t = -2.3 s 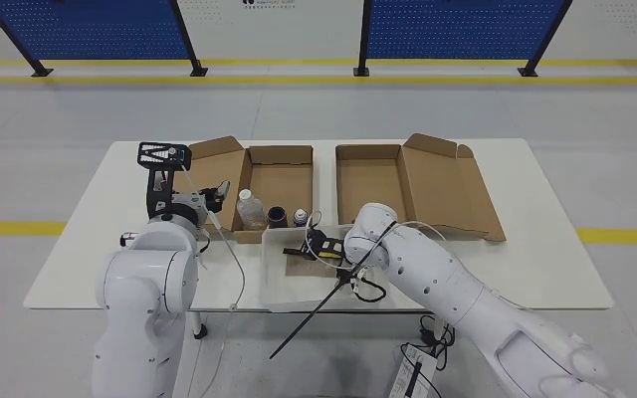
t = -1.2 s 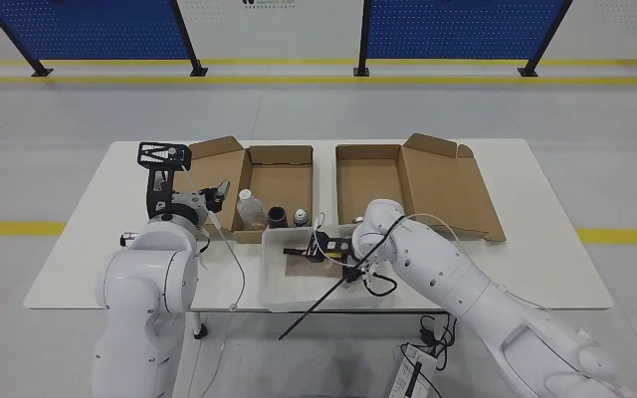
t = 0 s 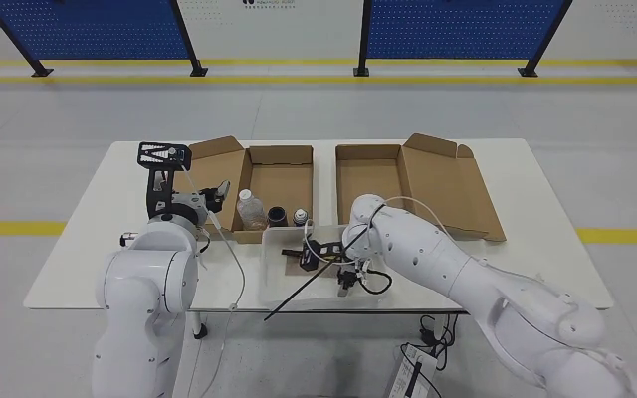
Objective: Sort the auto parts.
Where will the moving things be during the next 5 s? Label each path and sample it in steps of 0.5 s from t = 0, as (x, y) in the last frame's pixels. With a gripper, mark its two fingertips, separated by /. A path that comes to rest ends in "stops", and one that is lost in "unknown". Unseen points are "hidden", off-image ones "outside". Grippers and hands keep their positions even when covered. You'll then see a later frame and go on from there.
hammer with yellow and black handle: (321, 257) (319, 262) (317, 266) (317, 266) (317, 266) (317, 266) (317, 267) (315, 271) (310, 268) (310, 268) (305, 268)
robot's right gripper: (342, 300)/(347, 252) (337, 311)/(340, 261) (344, 308)/(345, 254) (340, 308)/(342, 256) (336, 302)/(340, 259) (336, 291)/(339, 266) (339, 290)/(342, 265) (340, 284)/(341, 271) (331, 278)/(332, 265) (334, 277)/(335, 264) (331, 280)/(331, 266)

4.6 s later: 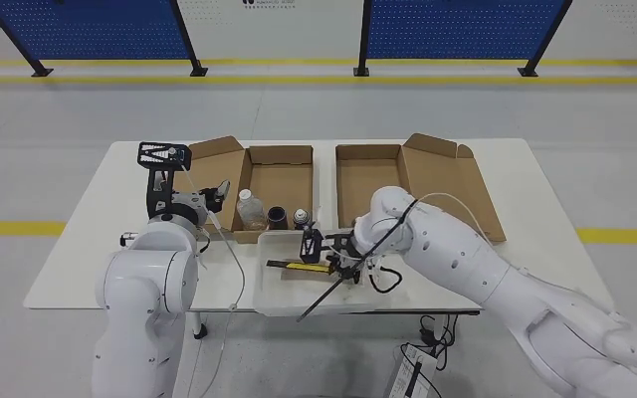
hammer with yellow and black handle: (311, 268) (306, 266) (311, 258) (313, 253) (314, 236) (329, 216) (351, 200) (374, 183) (375, 187) (372, 195) (369, 202)
robot's right gripper: (334, 278)/(334, 265) (333, 279)/(333, 265) (339, 273)/(338, 260) (341, 270)/(339, 256) (343, 260)/(342, 247) (347, 218)/(351, 207) (375, 185)/(384, 178) (385, 195)/(395, 189) (381, 206)/(391, 201) (375, 213)/(385, 208) (360, 213)/(394, 194)

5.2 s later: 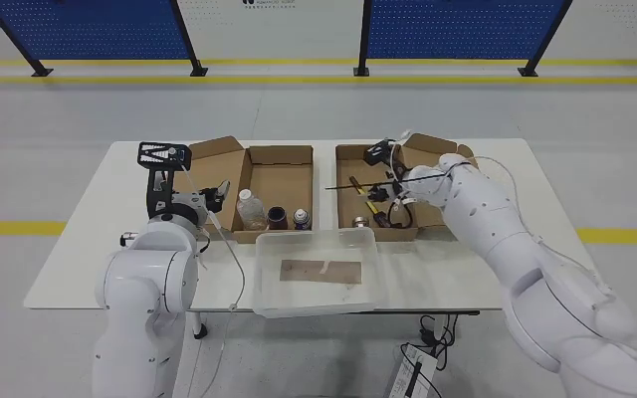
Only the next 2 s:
robot's right gripper: (355, 202)/(389, 181) (359, 196)/(385, 171) (374, 206)/(401, 173) (379, 213)/(406, 179) (379, 213)/(406, 179)

